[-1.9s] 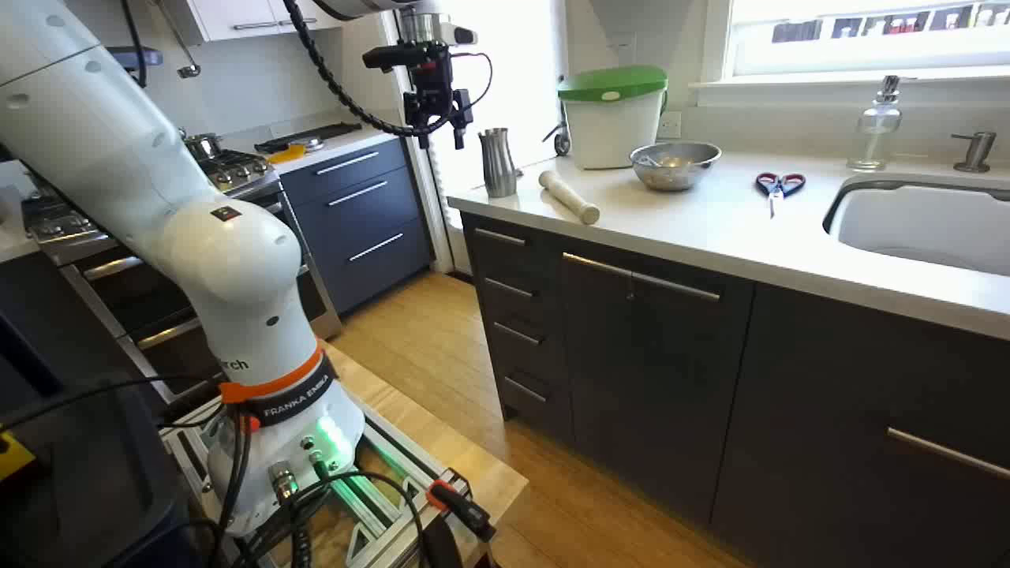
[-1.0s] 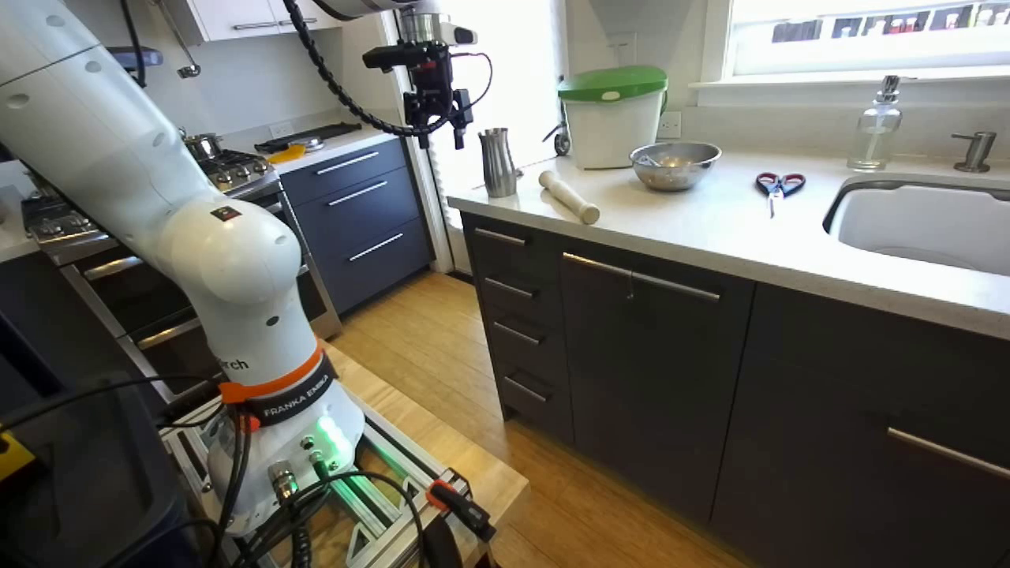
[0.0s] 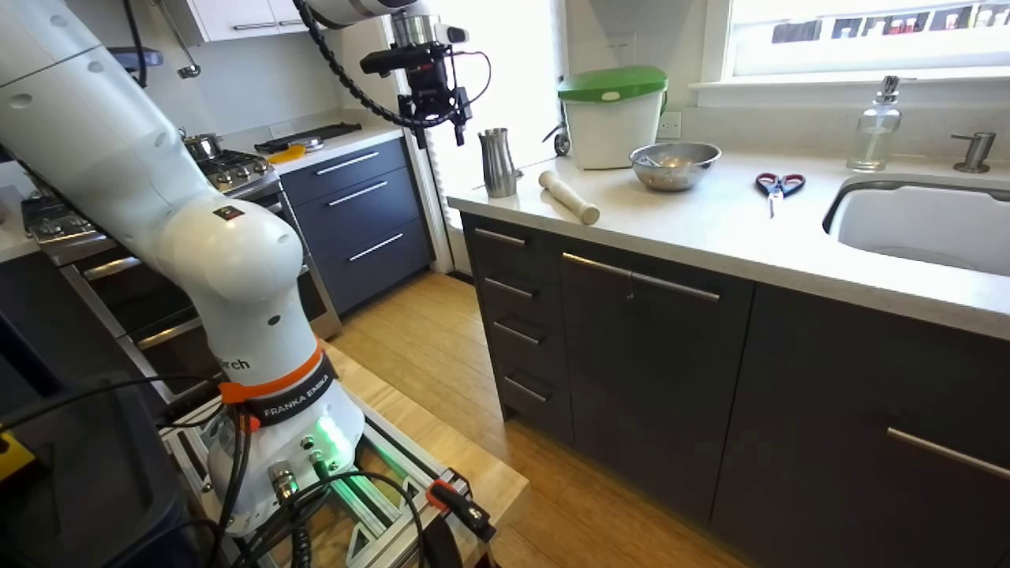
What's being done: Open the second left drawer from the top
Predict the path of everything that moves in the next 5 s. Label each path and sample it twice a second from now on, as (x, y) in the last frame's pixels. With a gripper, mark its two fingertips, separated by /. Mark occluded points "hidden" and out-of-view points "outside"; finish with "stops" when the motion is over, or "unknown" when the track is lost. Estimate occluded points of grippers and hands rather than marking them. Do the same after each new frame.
gripper: (461, 146)/(426, 148) (447, 169)/(412, 179) (452, 204)/(419, 223) (456, 220)/(427, 242) (456, 219)/(427, 241) (464, 228)/(437, 251) (479, 243)/(454, 265) (486, 262)/(462, 283) (496, 266)/(475, 289) stops

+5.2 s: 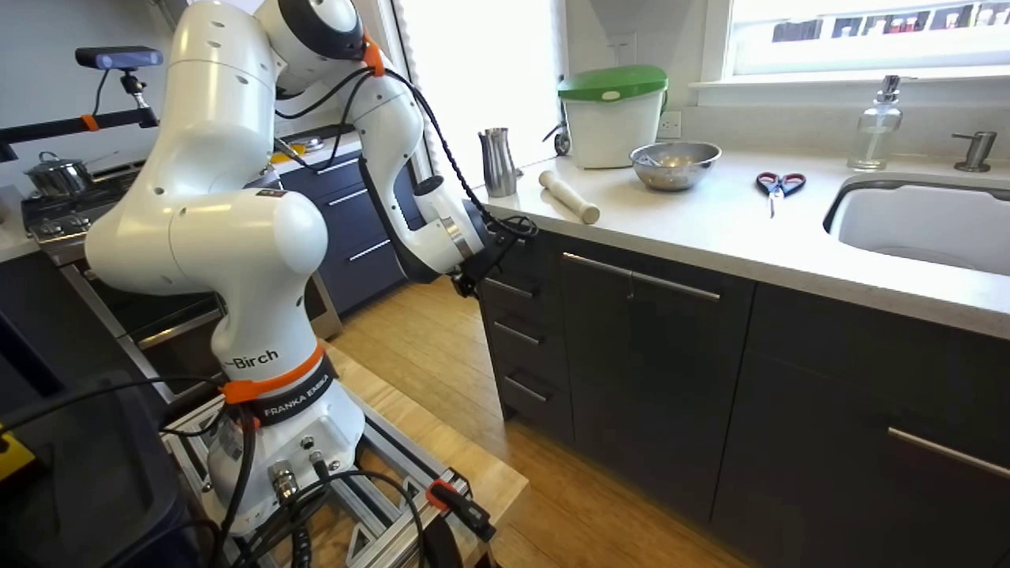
dark wooden drawer with silver handle: (516, 292) (516, 292) (516, 292) (516, 292) (516, 292) (516, 292) (516, 292) (516, 292) (515, 294) (508, 303) (498, 315)
gripper: (496, 273)/(475, 296) (506, 279)/(486, 303) (513, 286)/(494, 312) (513, 287)/(496, 313) (520, 281)/(503, 308) (513, 286)/(498, 312) (514, 288)/(507, 299) (512, 288)/(509, 293) (506, 292)/(503, 297) (488, 304)/(485, 310) (454, 329)/(448, 336)

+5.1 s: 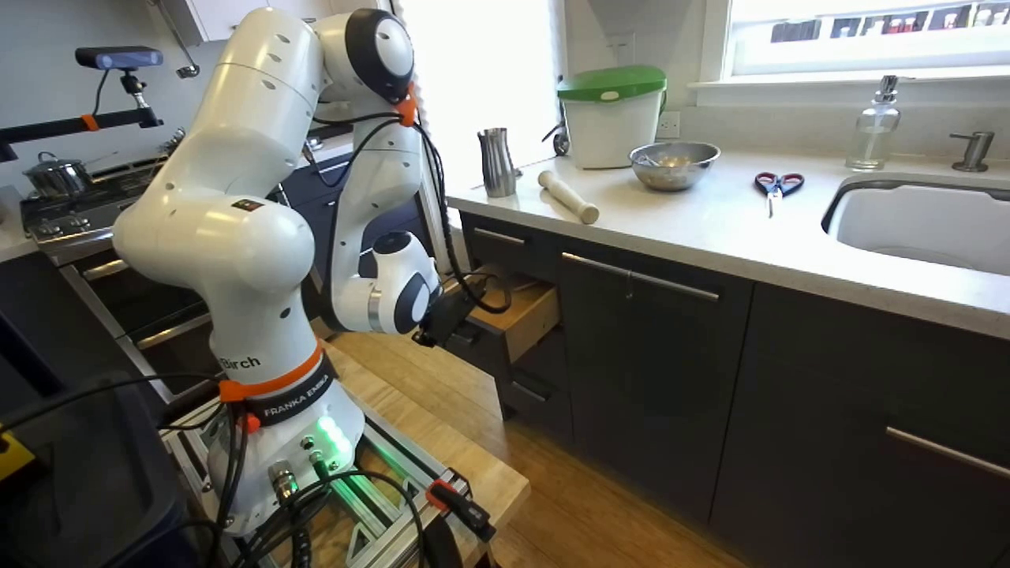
gripper: (450, 331)/(441, 342) (436, 330)/(414, 354) (434, 329)/(411, 354) (438, 329)/(416, 354) (446, 326)/(427, 354) (446, 326)/(429, 358) (443, 316)/(428, 347) (432, 299)/(416, 330) (421, 283)/(397, 307) (446, 293)/(416, 310) (445, 296)/(415, 312)

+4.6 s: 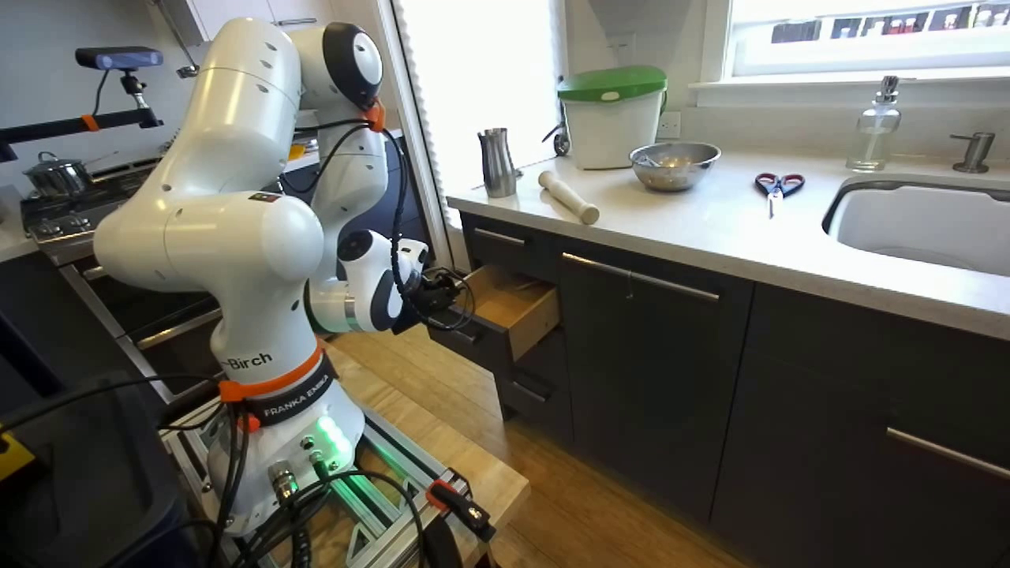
gripper: (447, 295)/(417, 312) (445, 296)/(415, 312) (443, 292)/(412, 306) (446, 280)/(412, 287) (460, 285)/(426, 279) (463, 293)/(435, 277) (464, 297)/(440, 278) (467, 301)/(445, 282) (465, 304)/(444, 286) (456, 311)/(434, 294) (444, 318)/(423, 301)

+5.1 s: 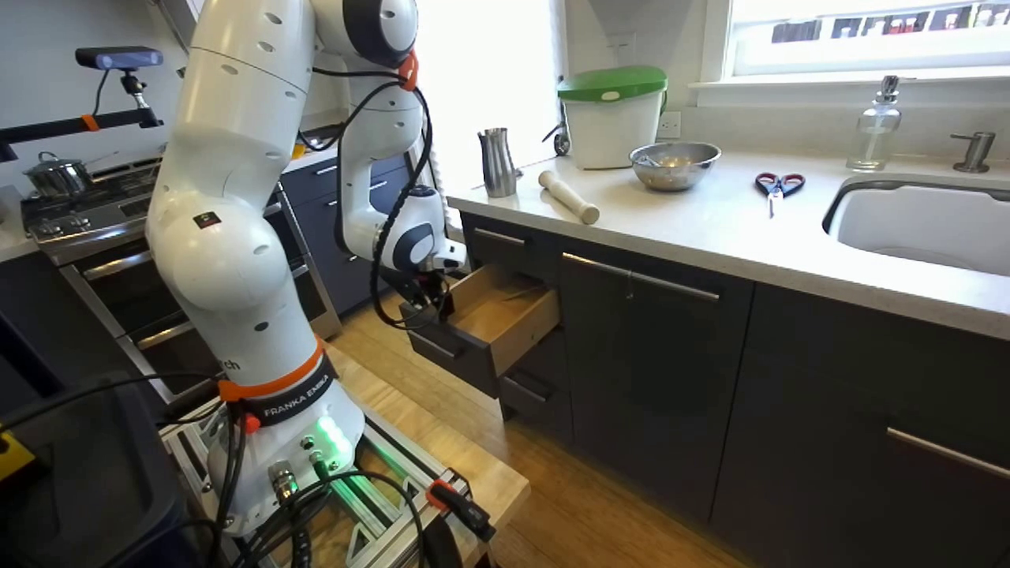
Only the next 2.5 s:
gripper: (442, 320)/(421, 302) (434, 327)/(413, 309) (428, 334)/(407, 316) (424, 337)/(402, 319) (446, 320)/(423, 304) (480, 273)/(454, 264)

